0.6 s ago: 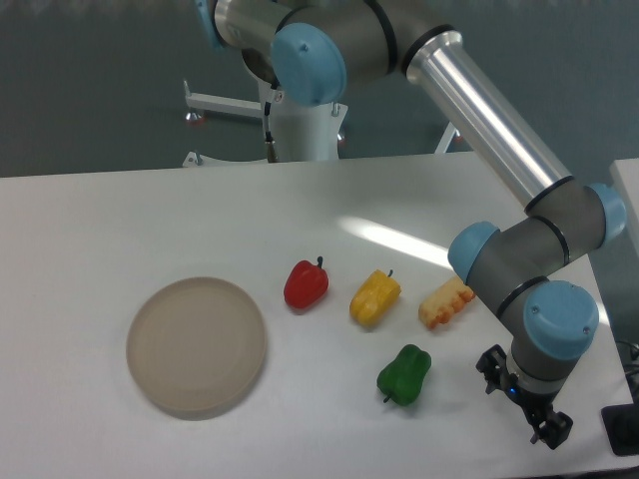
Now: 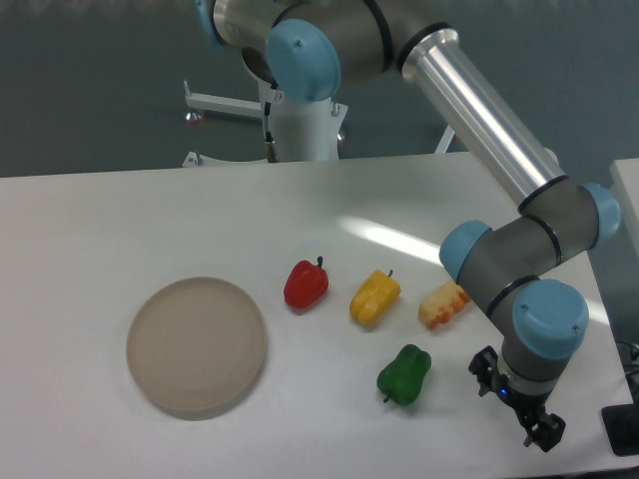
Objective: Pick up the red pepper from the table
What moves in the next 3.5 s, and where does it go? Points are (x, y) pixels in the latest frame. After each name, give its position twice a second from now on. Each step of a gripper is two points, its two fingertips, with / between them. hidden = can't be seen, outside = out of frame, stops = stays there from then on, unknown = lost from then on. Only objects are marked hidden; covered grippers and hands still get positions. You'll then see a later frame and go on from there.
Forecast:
gripper: (532, 441)/(488, 394) (517, 422)/(474, 374) (458, 340)/(412, 304) (392, 312)/(345, 283) (350, 293)/(307, 264) (328, 286)/(285, 258) (324, 289)/(283, 261) (317, 291)/(290, 272)

